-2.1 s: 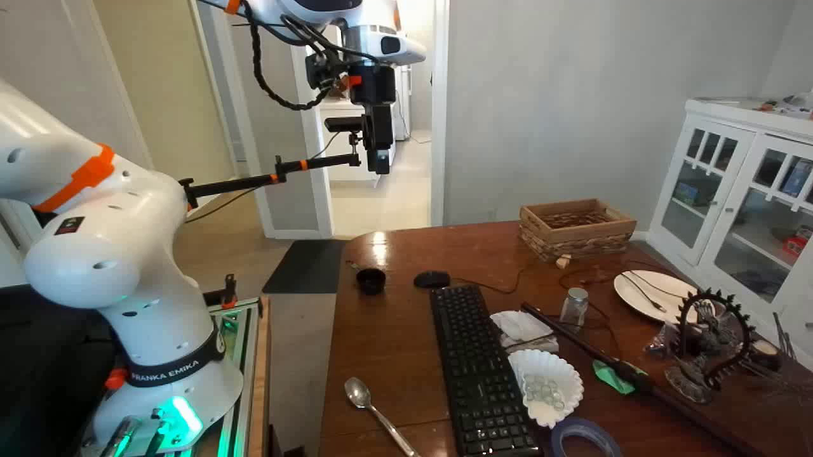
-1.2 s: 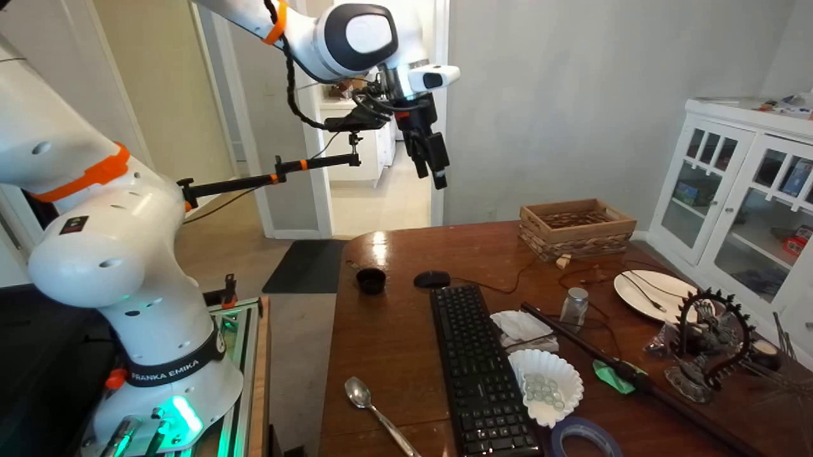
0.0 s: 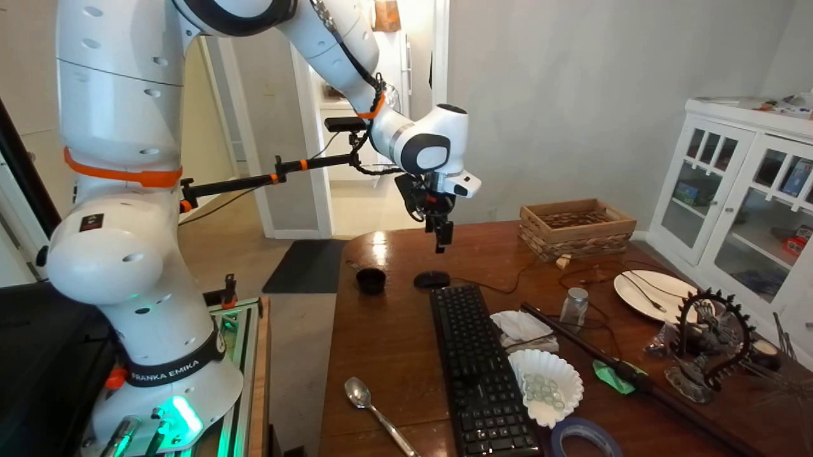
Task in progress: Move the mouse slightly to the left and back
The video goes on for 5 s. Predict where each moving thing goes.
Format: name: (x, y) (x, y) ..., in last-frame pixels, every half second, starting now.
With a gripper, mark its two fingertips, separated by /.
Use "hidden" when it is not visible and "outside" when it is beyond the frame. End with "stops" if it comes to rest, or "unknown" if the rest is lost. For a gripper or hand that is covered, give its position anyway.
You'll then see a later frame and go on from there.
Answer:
gripper: (440, 252)/(429, 234) (441, 252)/(430, 234) (435, 264)/(425, 245) (438, 270)/(428, 251) (435, 275)/(425, 256) (434, 279)/(425, 261) (433, 283)/(424, 264) stops

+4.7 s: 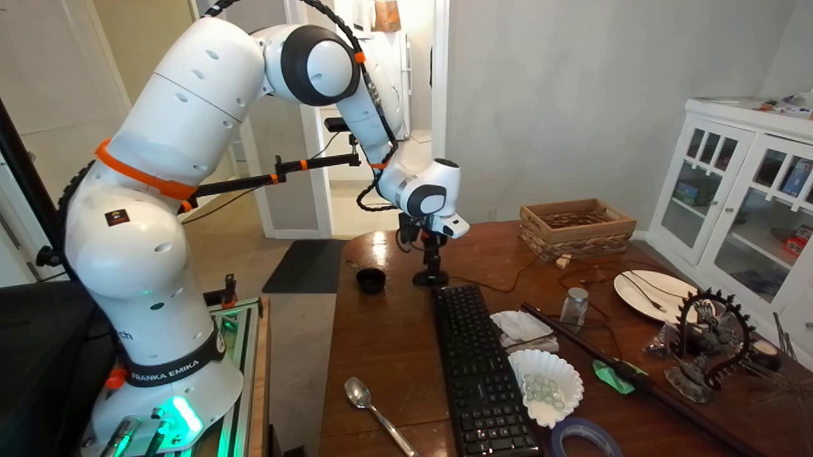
black computer mouse: (431, 278) (431, 278) (430, 275) (429, 272) (429, 268) (429, 265) (426, 262) (430, 263) (440, 267) (443, 271) (444, 277)
gripper: (430, 282)/(427, 265) (433, 285)/(429, 269) (433, 285)/(430, 273) (432, 278)/(427, 267) (434, 275)/(427, 265) (433, 270)/(424, 260) (431, 267)/(420, 258) (436, 268)/(424, 259) (446, 272)/(435, 262) (449, 278)/(440, 267) (449, 286)/(442, 274)

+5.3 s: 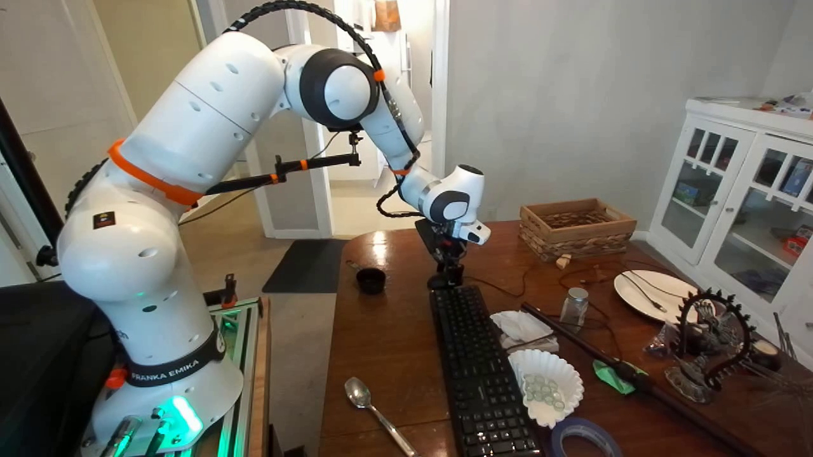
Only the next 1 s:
gripper: (449, 289)/(440, 274) (448, 289)/(438, 271) (451, 270)/(441, 252)

